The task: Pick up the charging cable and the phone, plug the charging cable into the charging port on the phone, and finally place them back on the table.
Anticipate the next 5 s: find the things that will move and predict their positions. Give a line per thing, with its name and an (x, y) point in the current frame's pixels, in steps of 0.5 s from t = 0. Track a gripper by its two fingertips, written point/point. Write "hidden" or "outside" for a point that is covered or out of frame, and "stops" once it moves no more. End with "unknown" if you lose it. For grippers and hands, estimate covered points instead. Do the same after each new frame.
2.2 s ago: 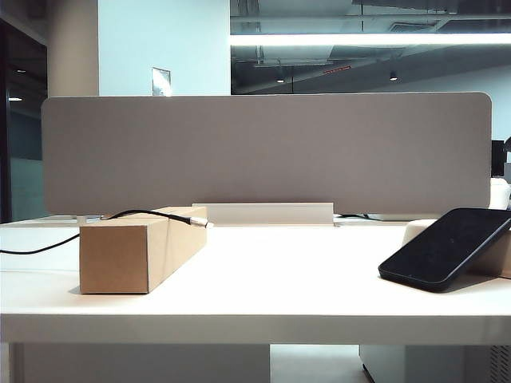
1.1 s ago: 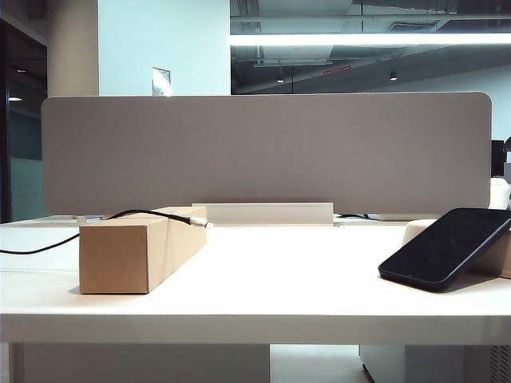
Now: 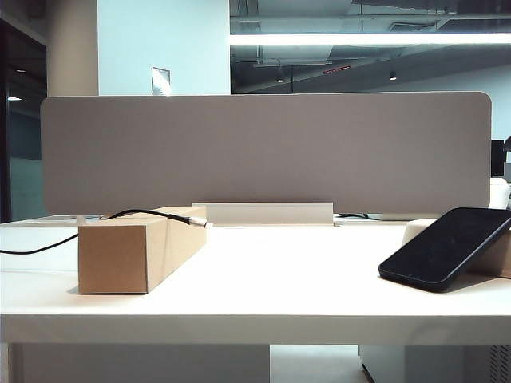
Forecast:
black smartphone: (449, 248) (449, 248) (449, 248) (449, 248) (449, 248) (449, 248) (433, 239) (421, 224) (426, 170) (433, 109) (437, 105)
robot's left gripper: outside outside (14, 39)/(16, 38) (90, 71)/(100, 65) (110, 92)/(119, 87) (110, 98)/(123, 92) (115, 100)/(129, 96) (115, 99)/(128, 96) (150, 120)/(161, 117) (186, 178)/(192, 181) (190, 188)/(193, 198)
robot's right gripper: outside outside outside (488, 166)/outside (467, 206)/outside (443, 232)/(500, 286) (427, 243)/(460, 277) (423, 242)/(427, 246) (416, 163)/(419, 167) (428, 117)/(431, 121) (429, 114)/(432, 119)

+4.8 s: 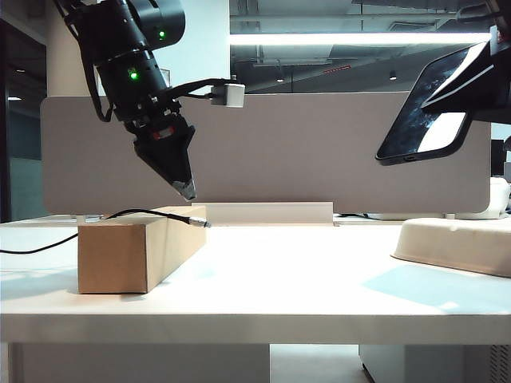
black smartphone: (437, 105) (437, 105) (437, 105) (437, 105) (437, 105) (438, 105) (432, 79) (414, 34) hidden hidden hidden
black charging cable: (105, 222) (105, 222) (105, 222) (106, 222) (106, 221) (112, 205) (130, 189) (152, 164) (165, 137) (169, 120) (164, 117)
robot's left gripper: (186, 187)/(190, 195) (199, 207)/(197, 222) (196, 217)/(193, 231) (196, 220)/(195, 230) (195, 230)/(194, 234) (206, 191)/(207, 192) (233, 153)/(234, 153) (280, 94)/(281, 92) (308, 40)/(309, 36) outside outside
robot's right gripper: (429, 114)/(432, 119) (429, 114)/(432, 119) (429, 114)/(432, 119) (430, 115)/(433, 119) (431, 115)/(434, 120) (431, 115)/(434, 120) (427, 94)/(430, 99) (416, 36)/(418, 41) outside/(416, 3) outside outside

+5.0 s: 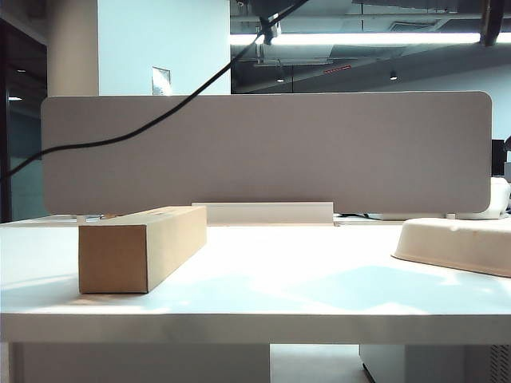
black smartphone: hidden hidden hidden hidden hidden hidden hidden (387, 8) (431, 131) (454, 215) (458, 229)
black charging cable: (164, 117) (168, 124) (172, 125) (176, 129) (180, 132) (177, 114) (175, 120) (193, 183) (211, 260) (220, 296) (220, 298)
robot's left gripper: outside outside outside outside outside outside outside (321, 32)/outside outside outside outside
robot's right gripper: outside outside outside outside outside outside outside (394, 6)/(395, 12) (427, 144)/(431, 148) (463, 224)/(467, 228) (465, 237)/(475, 245)

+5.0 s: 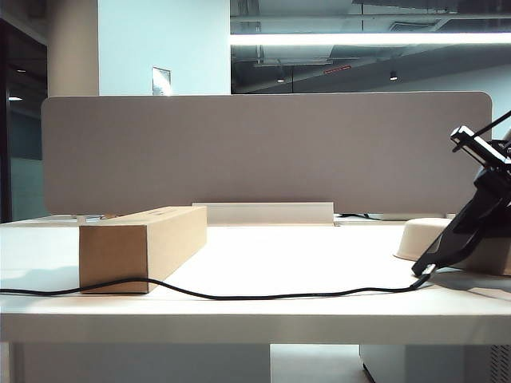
black smartphone: (458, 231) (472, 241) (478, 244) stops
beige paper tray: (461, 246) (472, 247) (480, 248) stops
robot's right gripper: (466, 238)/(477, 246) (475, 250)/outside (496, 208)/outside outside outside outside outside outside outside outside outside

